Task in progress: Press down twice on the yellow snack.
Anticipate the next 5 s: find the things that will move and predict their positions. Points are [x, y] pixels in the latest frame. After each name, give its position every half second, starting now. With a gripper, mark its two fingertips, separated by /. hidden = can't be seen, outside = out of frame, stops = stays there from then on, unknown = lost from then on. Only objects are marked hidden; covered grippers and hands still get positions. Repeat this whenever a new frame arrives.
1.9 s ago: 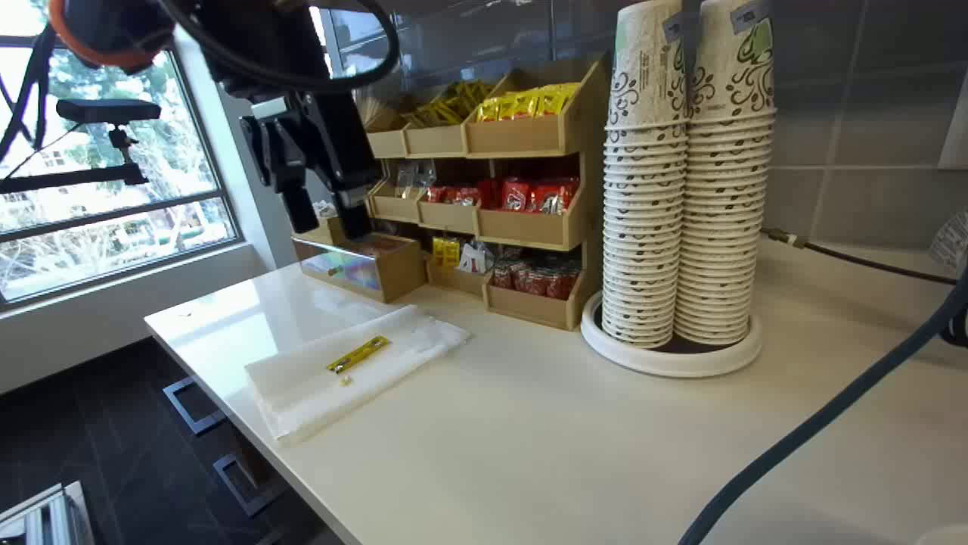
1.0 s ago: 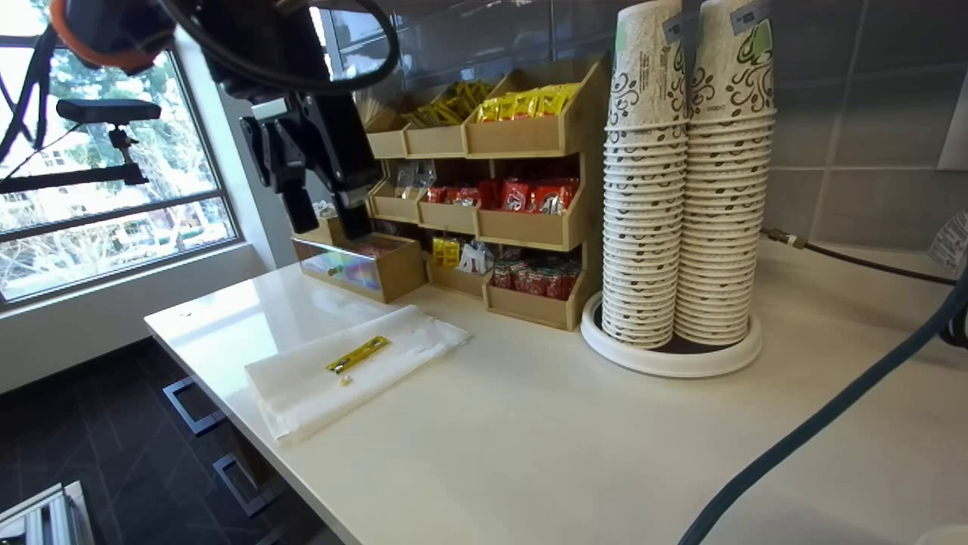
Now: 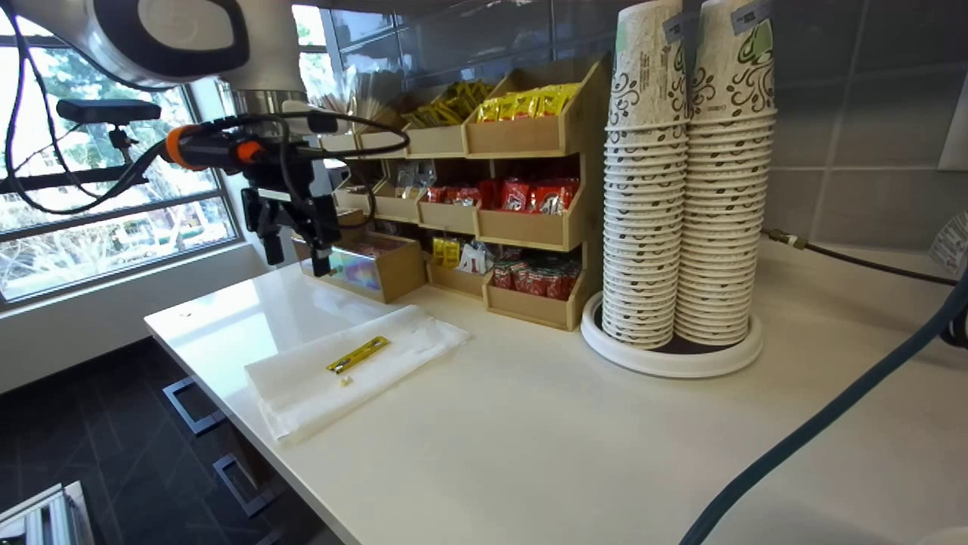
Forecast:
gripper: [322, 275]/[280, 265] [323, 277]/[280, 266] [331, 290]/[297, 279] [350, 313]/[325, 305] [358, 323]/[349, 320] [359, 327]/[358, 327] [361, 334]/[360, 333] [362, 338]/[362, 338] [367, 343]/[366, 343] stops

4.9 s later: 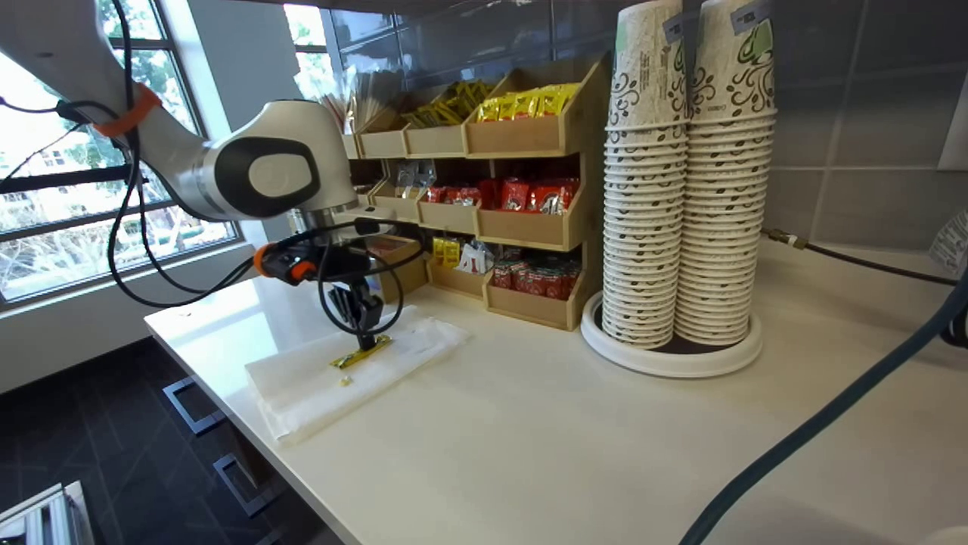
gripper: [369, 348]/[369, 348] [368, 350]/[368, 350] [368, 351]/[368, 350] [368, 350]/[368, 350] [370, 344]/[370, 344] [366, 331]/[366, 331] [354, 342]/[354, 342] [346, 354]/[346, 354] [350, 352]/[350, 352] [356, 352]/[356, 352] [359, 355]/[359, 355]

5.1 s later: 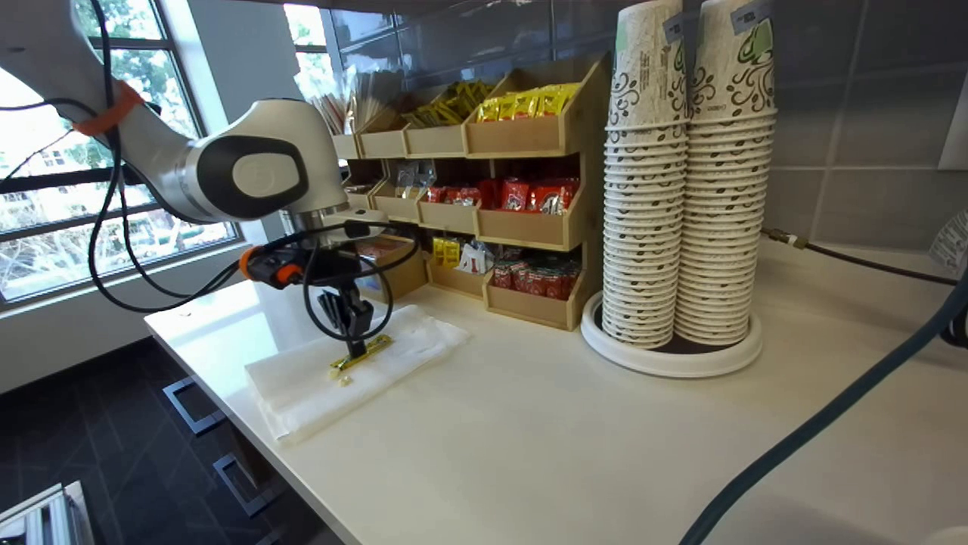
gripper: [359, 355]/[359, 355] [359, 357]/[359, 357] [359, 357]/[359, 357] [359, 357]/[359, 357] [359, 355]/[359, 355] [360, 346]/[360, 346] [362, 339]/[348, 332] [356, 327]/[330, 316] [349, 318]/[324, 307] [340, 308]/[315, 296] [336, 306]/[313, 293]

